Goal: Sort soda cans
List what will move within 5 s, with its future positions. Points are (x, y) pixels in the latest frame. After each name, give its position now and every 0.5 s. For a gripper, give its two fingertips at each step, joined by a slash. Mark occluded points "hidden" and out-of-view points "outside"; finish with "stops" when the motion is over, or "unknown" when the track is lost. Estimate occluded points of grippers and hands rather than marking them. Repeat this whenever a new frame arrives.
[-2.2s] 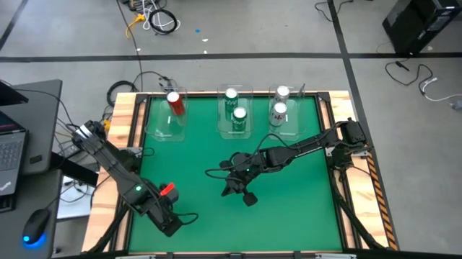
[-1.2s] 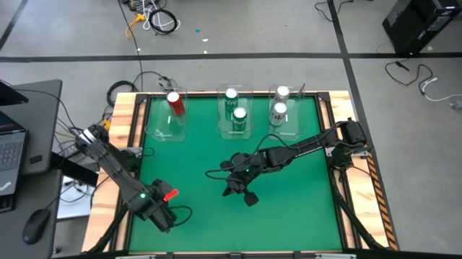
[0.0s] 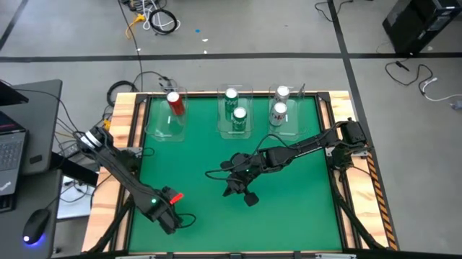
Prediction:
red soda can: hidden hidden hidden hidden (170, 114) (172, 119) (174, 124) (173, 124) stops
robot's left gripper: (155, 209)/(165, 220) (171, 188)/(180, 199) (182, 143)/(192, 154) (169, 105)/(180, 113) (159, 112)/(170, 121) (168, 120)/(178, 127) (168, 123)/(178, 130) (167, 121)/(178, 129) (165, 117)/(177, 127) (161, 117)/(173, 127) (170, 98)/(182, 108)

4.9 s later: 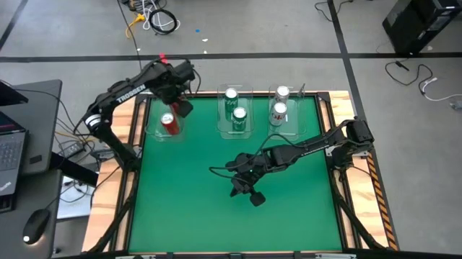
robot's left gripper: (167, 103)/(180, 113) (202, 95)/(204, 97) (248, 100)/(248, 100) (259, 126)/(259, 126) (246, 142)/(246, 142) (216, 144)/(216, 144) (191, 148)/(191, 148) (183, 146)/(183, 146) (179, 150)/(179, 150) stops
robot's right gripper: (231, 197)/(231, 197) (228, 187)/(228, 187) (246, 165)/(246, 165) (267, 154)/(267, 154) (283, 151)/(283, 151) (290, 150)/(290, 150) (289, 151)/(289, 151) (288, 146)/(288, 146) stops

